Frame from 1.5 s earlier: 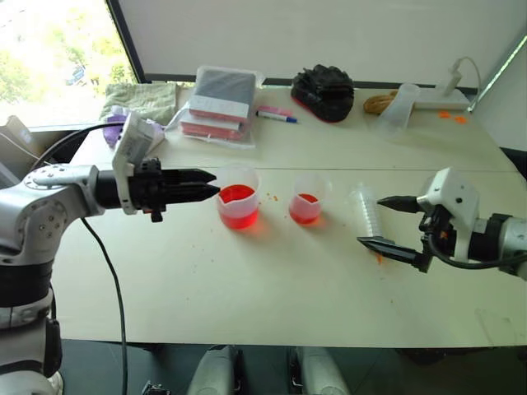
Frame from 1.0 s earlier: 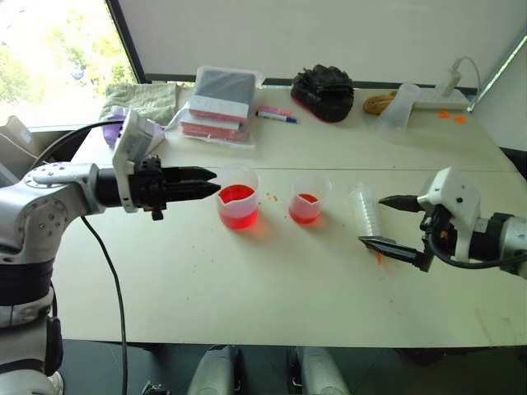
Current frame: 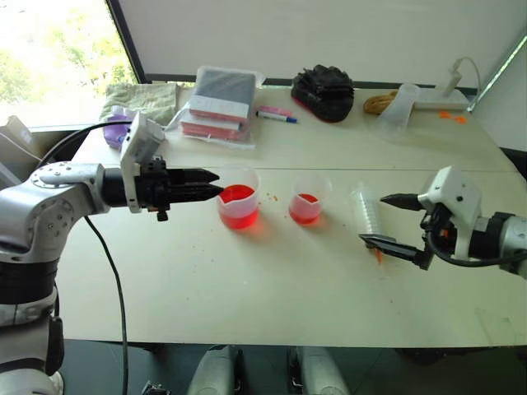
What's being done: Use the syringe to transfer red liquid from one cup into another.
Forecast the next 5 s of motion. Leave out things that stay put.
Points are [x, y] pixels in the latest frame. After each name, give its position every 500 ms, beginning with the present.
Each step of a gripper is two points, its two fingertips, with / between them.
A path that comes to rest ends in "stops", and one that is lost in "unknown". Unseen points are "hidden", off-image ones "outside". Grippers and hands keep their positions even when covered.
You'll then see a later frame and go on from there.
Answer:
clear syringe with orange tip: [369, 220] [369, 220] [369, 220] [369, 220] [369, 220] [362, 204] [325, 128] [288, 51] [240, 113] [231, 150] [231, 167]
left gripper: [220, 178]/[224, 190] [223, 174]/[227, 187] [226, 170]/[230, 184] [227, 176]/[231, 191] [227, 175]/[232, 190] [222, 168]/[227, 182] [212, 150]/[217, 163] [202, 131]/[207, 144] [175, 113]/[183, 126] [184, 113]/[192, 125] [193, 130]/[199, 141]
right gripper: [358, 235]/[380, 199] [359, 211]/[378, 187] [361, 186]/[377, 174] [352, 199]/[373, 183] [350, 208]/[374, 189] [340, 202]/[365, 187] [304, 128]/[330, 115] [268, 54]/[295, 43] [220, 122]/[247, 110] [217, 153]/[239, 142] [218, 170]/[240, 160]

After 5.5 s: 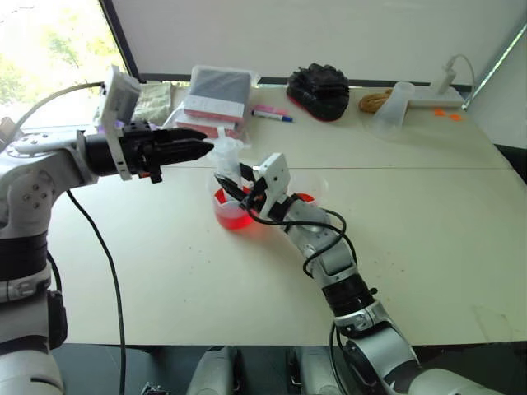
clear syringe with orange tip: [229, 170] [227, 174] [227, 174] [228, 172] [229, 166] [229, 165] [230, 165] [230, 165] [230, 163] [230, 158] [230, 153]
left gripper: [207, 136]/[214, 146] [226, 139]/[233, 149] [228, 141]/[234, 146] [230, 138]/[235, 142] [232, 130]/[237, 134] [232, 127]/[237, 131] [233, 127]/[238, 131] [233, 125]/[238, 129] [228, 122]/[235, 128] [216, 116]/[227, 127] [203, 109]/[219, 126]

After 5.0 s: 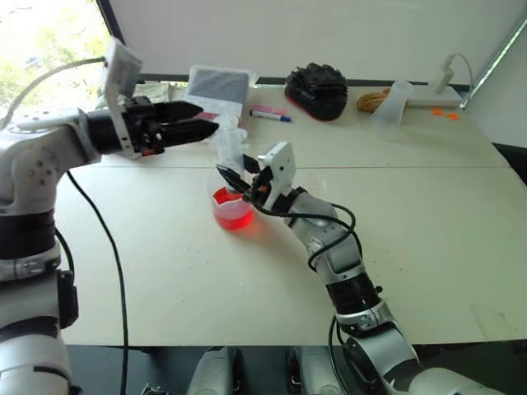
clear syringe with orange tip: [230, 153] [264, 117] [307, 76] [338, 111] [328, 132] [322, 140] [323, 141] [325, 143] [325, 144] [319, 147] [316, 154]
left gripper: [203, 109]/[219, 126] [203, 107]/[218, 122] [217, 105]/[231, 119] [240, 95]/[253, 109] [278, 71]/[289, 84] [317, 84]/[323, 101] [328, 90]/[333, 102] [338, 95]/[344, 104] [346, 100]/[352, 105] [338, 109]/[344, 114] [336, 122]/[341, 127]
right gripper: [217, 165]/[240, 154] [247, 126]/[273, 117] [285, 82]/[316, 76] [315, 117]/[346, 114] [306, 140]/[335, 137] [302, 146]/[331, 143] [304, 148]/[333, 144] [306, 149]/[335, 146] [306, 150]/[335, 146] [301, 150]/[329, 146] [297, 153]/[327, 150]

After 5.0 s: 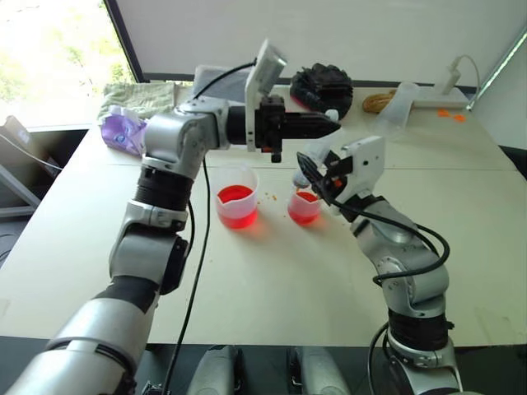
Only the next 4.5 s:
clear syringe with orange tip: [316, 154] [327, 148] [334, 142] [339, 130] [366, 93] [417, 166] [385, 211] [381, 213] [378, 215] [376, 216]
left gripper: [336, 122]/[341, 127] [342, 119]/[347, 124] [329, 111]/[335, 116] [294, 103]/[302, 108] [255, 126]/[264, 132] [265, 142]/[273, 152] [268, 141]/[276, 153] [257, 150]/[263, 164] [245, 160]/[251, 175] [233, 170]/[237, 185]
right gripper: [297, 153]/[327, 150] [307, 151]/[337, 147] [312, 146]/[343, 141] [317, 134]/[349, 128] [346, 95]/[380, 89] [399, 167]/[422, 155] [370, 208]/[391, 195] [375, 196]/[403, 178] [381, 183]/[414, 161] [385, 205]/[417, 176]

